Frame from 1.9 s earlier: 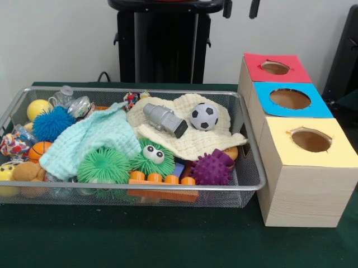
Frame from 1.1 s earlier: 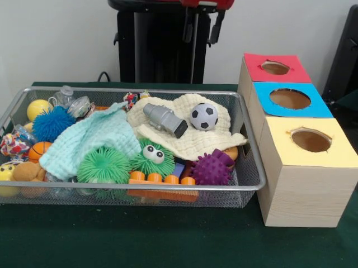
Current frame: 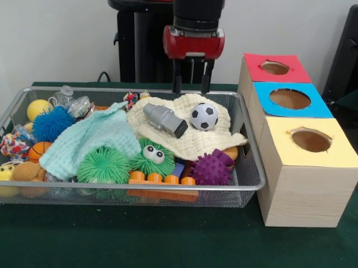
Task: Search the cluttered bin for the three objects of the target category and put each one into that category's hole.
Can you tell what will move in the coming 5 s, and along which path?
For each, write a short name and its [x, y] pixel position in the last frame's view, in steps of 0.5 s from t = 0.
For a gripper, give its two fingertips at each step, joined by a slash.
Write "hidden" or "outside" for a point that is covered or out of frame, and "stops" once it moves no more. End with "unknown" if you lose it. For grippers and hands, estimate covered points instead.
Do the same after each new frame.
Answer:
cream cloth: [185, 126] [185, 126] [185, 126] [185, 126] [185, 126] [184, 125] [183, 124] [183, 123] [182, 122] [175, 113] [168, 107]
gray plastic toy: [166, 120] [166, 120] [166, 120] [166, 120] [165, 120] [165, 120] [166, 120] [165, 120] [163, 118] [153, 112] [138, 107]
small soccer ball: [204, 117] [204, 117] [204, 117] [204, 117] [202, 117] [202, 116] [203, 115] [203, 115] [201, 113] hidden [180, 101]
gripper: [199, 91]/[178, 92] [203, 117]/[184, 118] [202, 131]/[182, 134] [206, 138]/[188, 141] [207, 140]/[189, 144] [205, 140]/[189, 143] [200, 145]/[200, 145] [201, 147]/[201, 147] [200, 121]/[200, 121] [179, 93]/[179, 93] [150, 91]/[150, 91]

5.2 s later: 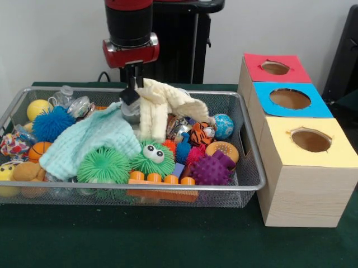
cream cloth: [164, 106] [144, 103] [145, 104] [148, 106] stops
gray plastic toy: [130, 106] [106, 117] [107, 118] stops
small soccer ball: [180, 101] [191, 104] [188, 105] stops
gripper: [138, 90]/[138, 90] [113, 85]/[113, 85] [113, 87]/[113, 87] [119, 89]/[119, 89] [127, 89]/[120, 91] [134, 88]/[116, 93] [146, 89]/[127, 95] [167, 88]/[148, 94] [174, 92]/[156, 99] [197, 103]/[179, 110] [217, 115]/[201, 124]

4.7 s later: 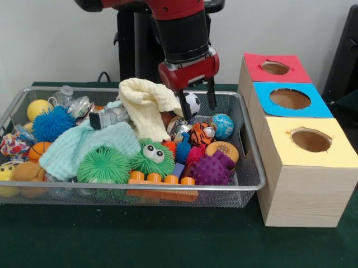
plush tiger: [202, 135] [202, 135] [202, 135] [202, 135] [203, 135] [203, 137] [201, 139] [201, 139] [200, 136] [197, 111] [204, 90]
gripper: [212, 111]/[195, 120] [220, 117]/[204, 126] [219, 123]/[204, 132] [210, 127]/[195, 136] [209, 130]/[195, 138] [210, 135]/[195, 143] [200, 141]/[200, 141] [200, 142]/[200, 142] [197, 134]/[197, 134] [193, 107]/[193, 107] [201, 85]/[201, 85]

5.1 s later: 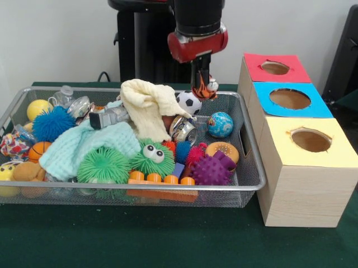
plush tiger: [205, 88] [219, 64] [241, 52] [263, 44] [276, 45] [276, 55] [273, 59] [273, 63] stops
gripper: [199, 87]/[199, 87] [213, 61]/[213, 61] [227, 45]/[227, 45] [262, 41]/[262, 41] [276, 44]/[276, 44] [275, 54]/[275, 54] [270, 58]/[270, 58] [268, 65]/[268, 65] [268, 69]/[268, 69] [268, 69]/[268, 69] [272, 67]/[267, 70]

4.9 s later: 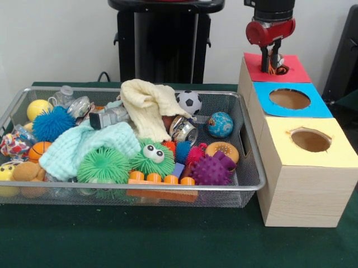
gripper: [270, 68]/[267, 69] [280, 66]/[269, 71] [280, 66]/[269, 71] [279, 66]/[268, 70] [273, 61]/[261, 64] [274, 56]/[263, 59] [271, 53]/[259, 56] [268, 48]/[256, 52] [265, 48]/[259, 49] [268, 48]/[268, 48] [275, 50]/[275, 50]

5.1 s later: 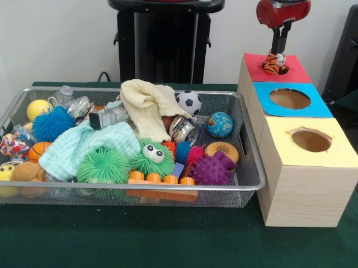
gripper: [276, 52]/[276, 52] [276, 56]/[276, 56] [274, 60]/[274, 60] [275, 64]/[275, 64] [277, 74]/[277, 74] [271, 80]/[271, 80] [268, 80]/[268, 80] [269, 68]/[269, 68] [267, 44]/[267, 44] [256, 36]/[256, 36] [191, 36]/[191, 36]

